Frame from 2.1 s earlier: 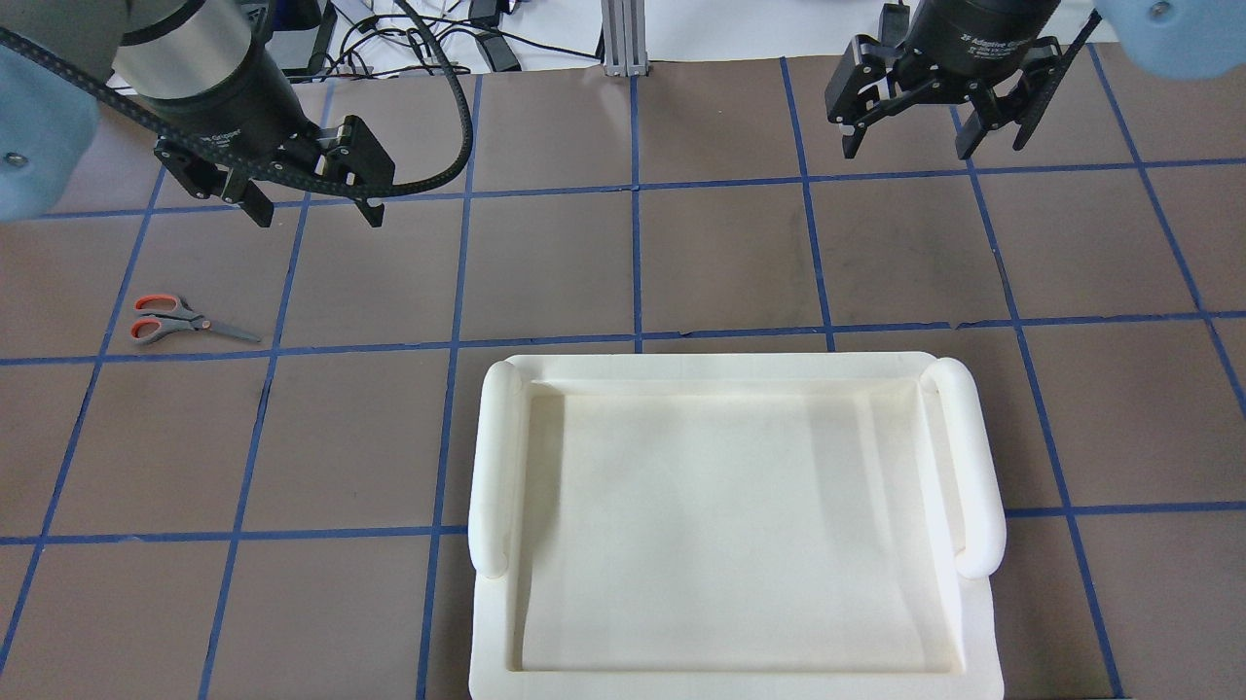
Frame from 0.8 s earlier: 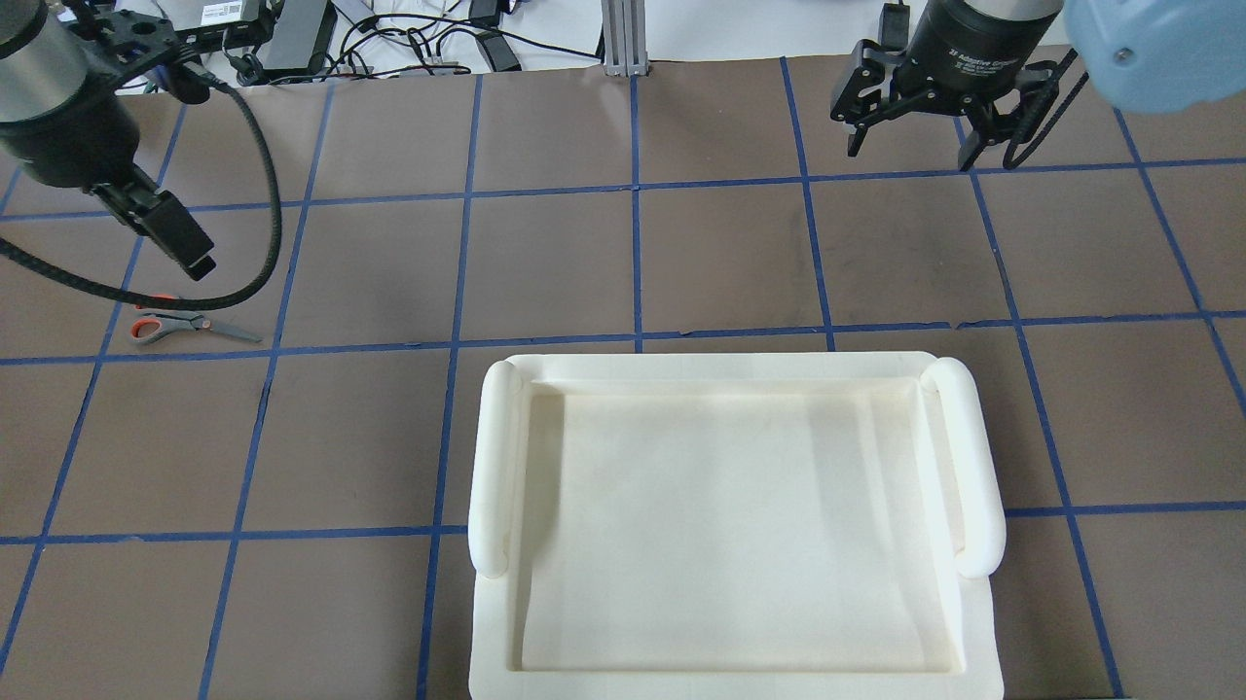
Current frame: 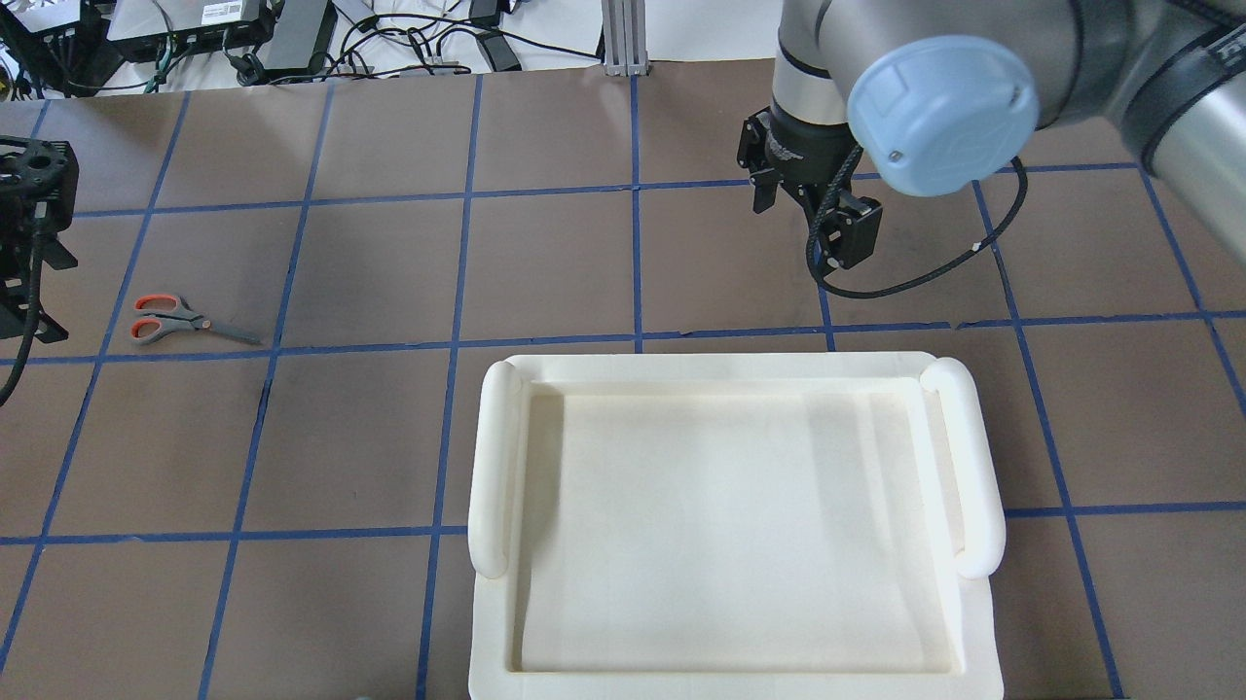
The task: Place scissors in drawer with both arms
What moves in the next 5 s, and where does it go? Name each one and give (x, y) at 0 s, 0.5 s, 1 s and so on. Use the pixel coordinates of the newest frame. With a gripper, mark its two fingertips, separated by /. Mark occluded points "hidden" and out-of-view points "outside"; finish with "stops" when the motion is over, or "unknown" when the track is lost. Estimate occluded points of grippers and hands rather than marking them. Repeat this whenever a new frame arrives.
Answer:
orange and grey scissors: (187, 323) (187, 323) (187, 323) (187, 323) (187, 323) (187, 323) (187, 323) (187, 323) (186, 320) (183, 307) (181, 293)
robot's left gripper: (71, 273)/(63, 339) (118, 258)/(91, 318) (135, 273)/(93, 328) (162, 286)/(126, 339) (180, 294)/(149, 348) (193, 298)/(163, 349) (202, 300)/(177, 343) (204, 304)/(183, 341) (200, 312)/(189, 332) (195, 306)/(184, 325) (193, 290)/(182, 310)
robot's right gripper: (770, 210)/(827, 269) (728, 249)/(764, 312) (710, 275)/(728, 337) (699, 303)/(710, 362) (697, 309)/(707, 365) (695, 317)/(704, 371) (696, 331)/(703, 383) (694, 341)/(701, 391) (691, 348)/(698, 397) stops

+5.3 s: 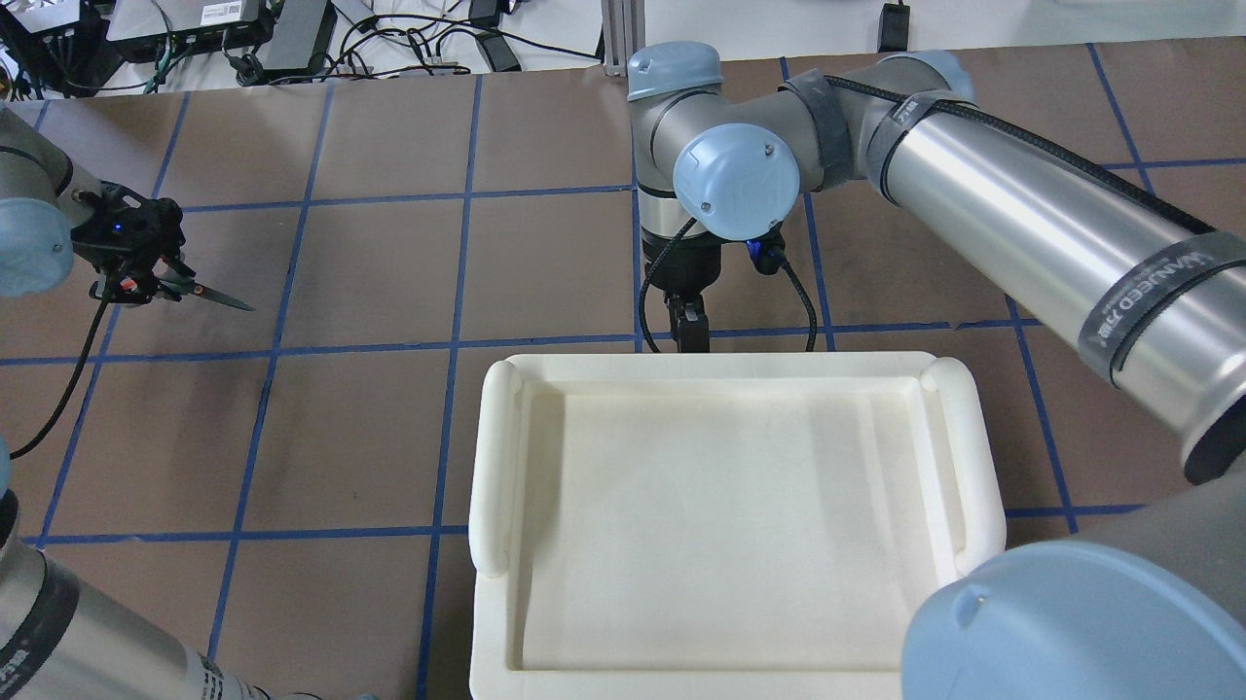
orange and grey scissors: (179, 286) (189, 274) (198, 261) (226, 256) (259, 250) (295, 243) (311, 239) (327, 234) (349, 230) (346, 226) (341, 216)
wooden drawer with white handle: hidden hidden (689, 404) (692, 399) (695, 386) (694, 371) (694, 361) (695, 353) (695, 345) (699, 334) (699, 332)
robot's left gripper: (193, 279)/(182, 299) (200, 257)/(187, 278) (211, 251)/(198, 274) (232, 246)/(222, 270) (262, 240)/(256, 264) (304, 232)/(301, 257) (319, 230)/(317, 255) (335, 218)/(333, 245) (358, 218)/(357, 244) (354, 215)/(353, 241) (349, 203)/(347, 230)
robot's right gripper: (684, 339)/(695, 388) (672, 311)/(687, 363) (664, 291)/(682, 344) (662, 284)/(684, 337) (665, 271)/(690, 323) (662, 258)/(687, 308) (662, 243)/(686, 294) (664, 238)/(688, 289) (664, 231)/(688, 281) (671, 219)/(695, 269) (673, 218)/(697, 267)

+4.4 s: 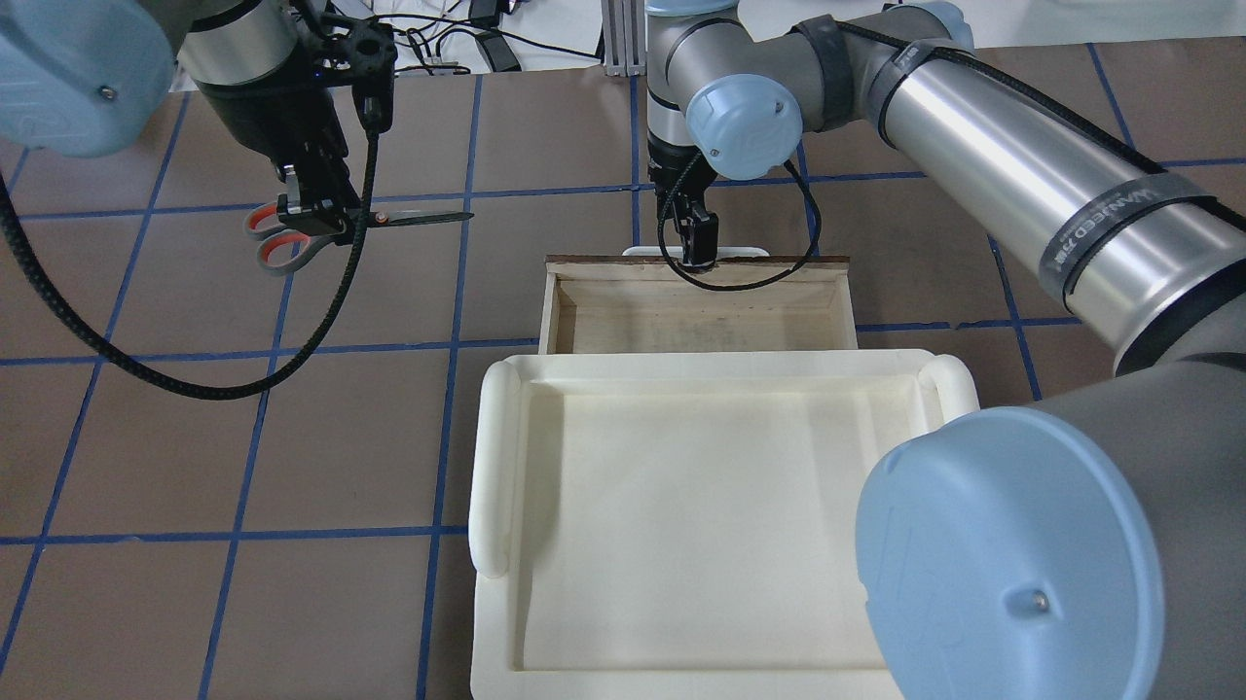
orange and grey scissors: (347, 227) (341, 217) (341, 216) (347, 218) (385, 227) (490, 249) (567, 270) (597, 285) (619, 301) (640, 317) (656, 330)
robot's left gripper: (355, 216)/(353, 242) (349, 203)/(348, 230) (349, 204)/(348, 231) (350, 206)/(348, 232) (389, 212)/(386, 240) (496, 238)/(491, 265) (576, 259)/(570, 285) (610, 269)/(604, 295) (649, 292)/(643, 317) (658, 310)/(652, 335) (661, 321)/(655, 345)
robot's right gripper: (670, 220)/(694, 270) (673, 218)/(697, 268) (674, 208)/(698, 259) (677, 198)/(701, 250) (696, 166)/(733, 221) (772, 131)/(844, 172) (843, 102)/(938, 127) (849, 114)/(951, 131) (841, 132)/(945, 139) (845, 139)/(951, 145) (870, 160)/(978, 161)

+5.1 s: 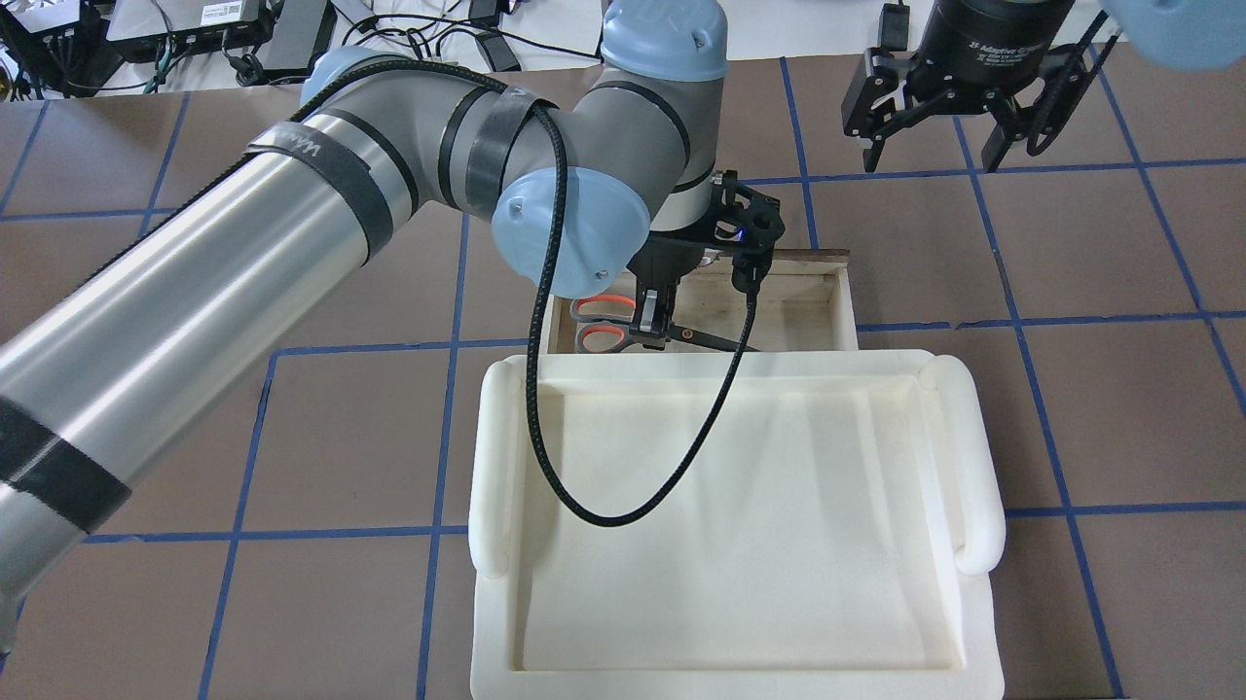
robot's left gripper: (662, 322)/(656, 347) (664, 326)/(658, 351) (664, 331)/(659, 355) (665, 335)/(660, 358) (664, 343)/(659, 366) (664, 343)/(659, 369) (671, 320)/(663, 367) (633, 262)/(636, 315) (482, 213)/(510, 269) (359, 182)/(437, 233) (298, 191)/(400, 206)

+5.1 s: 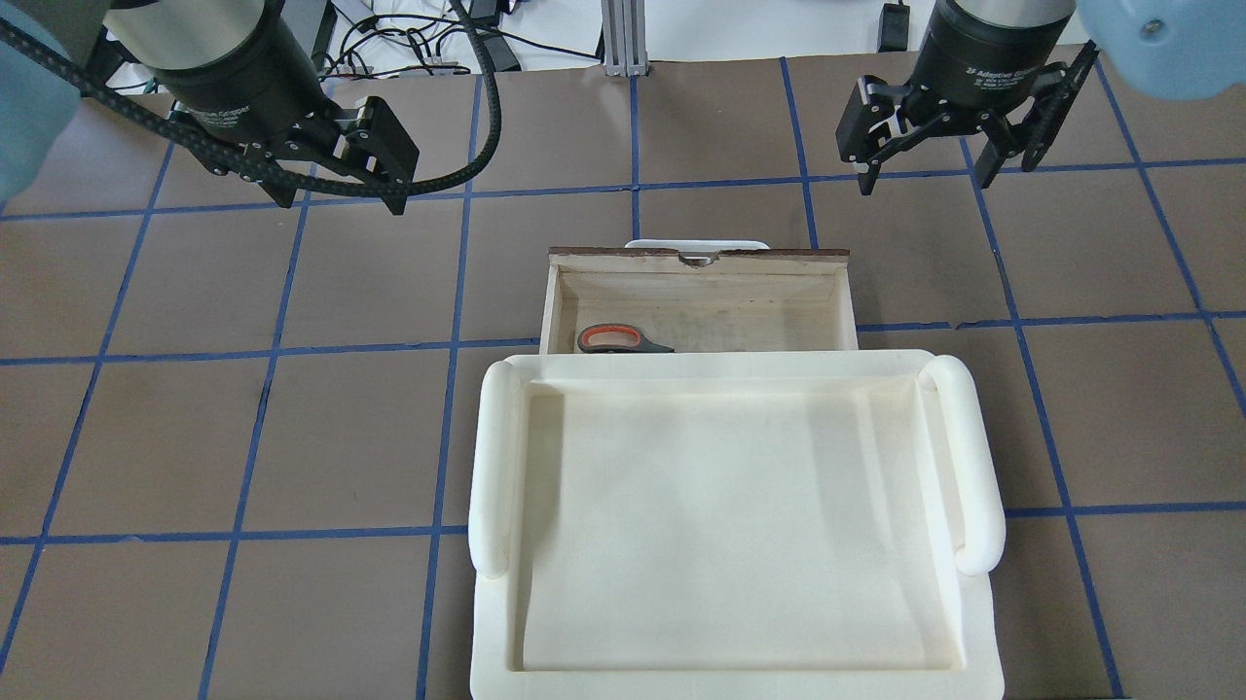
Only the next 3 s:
robot's left gripper: (298, 200)/(399, 207) (296, 214)/(397, 213) (287, 217)/(387, 213) (280, 207)/(382, 202) (252, 207)/(359, 201) (247, 242)/(357, 234) (266, 246)/(377, 237)

